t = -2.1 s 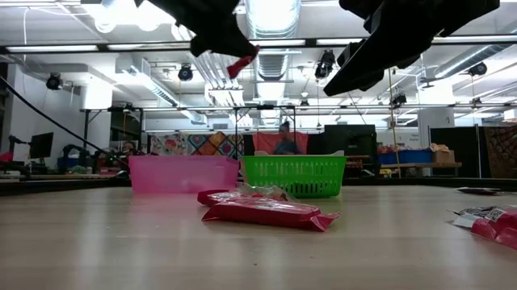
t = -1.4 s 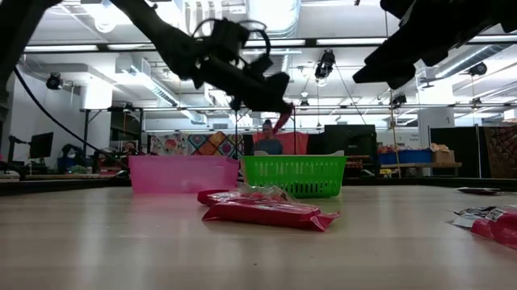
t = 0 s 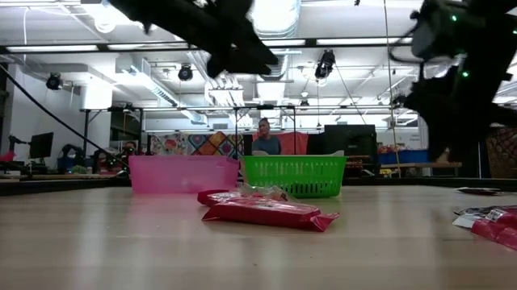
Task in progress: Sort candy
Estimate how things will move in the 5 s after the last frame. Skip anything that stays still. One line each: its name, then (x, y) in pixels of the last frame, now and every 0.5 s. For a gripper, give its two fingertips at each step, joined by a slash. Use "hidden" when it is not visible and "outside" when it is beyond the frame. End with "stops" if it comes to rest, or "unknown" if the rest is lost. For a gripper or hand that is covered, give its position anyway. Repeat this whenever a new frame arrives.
dark brown candy bar: (480, 191) (480, 191) (468, 190) (412, 191) (412, 191) (399, 191) (373, 193) (373, 193) (373, 193) (376, 192) (386, 191)
robot's left gripper: (269, 71)/(275, 63) (227, 29)/(232, 17) (227, 25)/(233, 14) stops
robot's right gripper: (434, 159)/(450, 160) (464, 181)/(480, 177) (463, 191)/(464, 190) (406, 173)/(406, 173) (382, 178)/(382, 178) (419, 186)/(419, 186) (392, 181)/(392, 181) (379, 186)/(379, 186) (375, 175)/(375, 175) (369, 181)/(369, 181) (402, 195)/(402, 195)

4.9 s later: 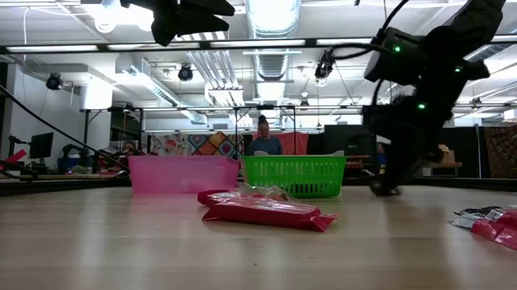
dark brown candy bar: (385, 191) (390, 191) (394, 191) stops
robot's left gripper: (227, 24)/(232, 12) (227, 24)/(232, 11) (234, 29)/(240, 17) (235, 27)/(240, 14) (236, 21)/(242, 7) (237, 20)/(242, 5) (237, 20)/(242, 5) (237, 20)/(242, 5) (237, 20)/(242, 5) (241, 29)/(247, 16) (242, 28)/(248, 14)
robot's right gripper: (387, 195)/(387, 195) (390, 171)/(390, 171) (380, 172)/(380, 172) (403, 184)/(403, 184) (428, 193)/(428, 193) (436, 193)/(436, 193) (401, 171)/(401, 171) (388, 162)/(396, 161) (400, 173)/(413, 171) (412, 179)/(413, 179) (413, 185)/(414, 185)

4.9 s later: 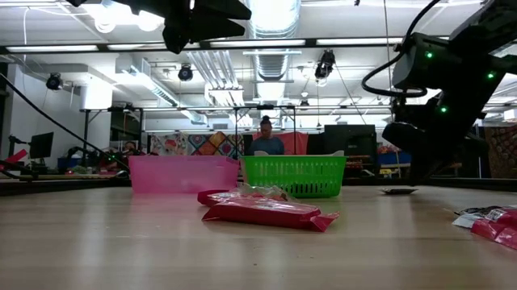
dark brown candy bar: (398, 192) (392, 184) (394, 190) (395, 193) (395, 193) (395, 193) (395, 193) (395, 193) (395, 193) (391, 193) (388, 188)
robot's right gripper: (414, 184)/(414, 184) (420, 194)/(421, 194) (417, 188)/(417, 188) (375, 172)/(375, 172) (391, 182)/(390, 182) (392, 185)/(388, 182) (402, 194)/(397, 189) (399, 189)/(395, 186) (399, 196)/(394, 192) (399, 216)/(396, 211) (391, 207)/(389, 204)

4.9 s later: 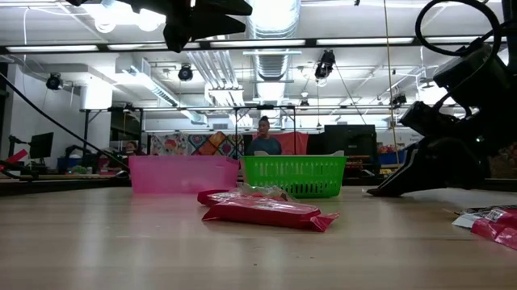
dark brown candy bar: (389, 193) (384, 168) (372, 193) (372, 193) (372, 193) (372, 193) (372, 193) (369, 192) (369, 190) (366, 165) (355, 120)
robot's left gripper: (243, 25)/(249, 11) (243, 25)/(249, 11) (243, 24)/(249, 9) (243, 23)/(249, 8) (243, 23)/(249, 9) (244, 21)/(249, 7) (244, 20)/(249, 6) (244, 19)/(250, 5) (245, 16)/(250, 1) outside outside
robot's right gripper: (393, 212)/(392, 209) (377, 170)/(375, 170) (346, 112)/(346, 112) (367, 150)/(367, 150) (376, 166)/(371, 163) (379, 177)/(374, 173) (368, 197)/(366, 191) (375, 216)/(374, 215) (366, 195)/(366, 195) (363, 165)/(363, 164) (357, 115)/(356, 116)

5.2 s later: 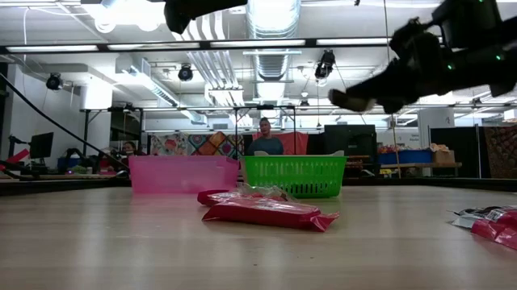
dark brown candy bar: (351, 101) (310, 103) hidden hidden hidden hidden hidden hidden hidden hidden hidden
red wrapped candy bar: (229, 198) (229, 198) (229, 198) (229, 198) (229, 198) (229, 198) (232, 198) (238, 161) (255, 76) (278, 29) (281, 39)
robot's left gripper: outside outside (224, 3)/outside (206, 49)/(202, 35) (210, 142)/(200, 153) (224, 182)/(212, 197) (218, 203)/(209, 214) (211, 198)/(210, 198) (255, 44)/(255, 42) (274, 41)/(274, 40) (271, 48)/(273, 42)
robot's right gripper: (347, 95)/(347, 96) (305, 96)/(305, 97) (284, 140)/(286, 141) (305, 116)/(305, 122) (338, 72)/(333, 86) (340, 74)/(333, 88) (339, 74)/(333, 88) (339, 63)/(329, 79) (320, 24)/(306, 41) (289, 19)/(277, 33) (279, 31)/(278, 32)

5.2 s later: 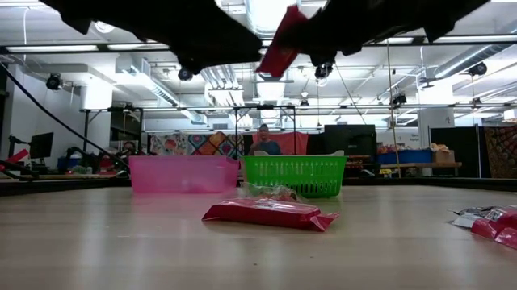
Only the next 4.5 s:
red wrapped candy bar: (282, 43) (305, 115) hidden hidden hidden hidden hidden hidden hidden hidden
clear-wrapped candy: (271, 193) (271, 193) (271, 193) (271, 193) (271, 193) (271, 193) (275, 193) (269, 178) (227, 119) (191, 123)
robot's left gripper: (259, 55)/(260, 45) (213, 68)/(214, 62) (212, 80)/(213, 75) (215, 86)/(216, 82) (232, 108)/(228, 106) (263, 162)/(259, 169) (264, 192)/(262, 201) (259, 192)/(259, 192) (216, 108)/(216, 108) (183, 131)/(183, 131)
robot's right gripper: (279, 43)/(278, 44) (301, 116)/(301, 116) (298, 144)/(302, 143) (294, 132)/(301, 131) (311, 111)/(315, 118) (332, 77)/(327, 94) (337, 68)/(329, 87) (339, 62)/(330, 82) (342, 65)/(333, 85) (333, 68)/(327, 85)

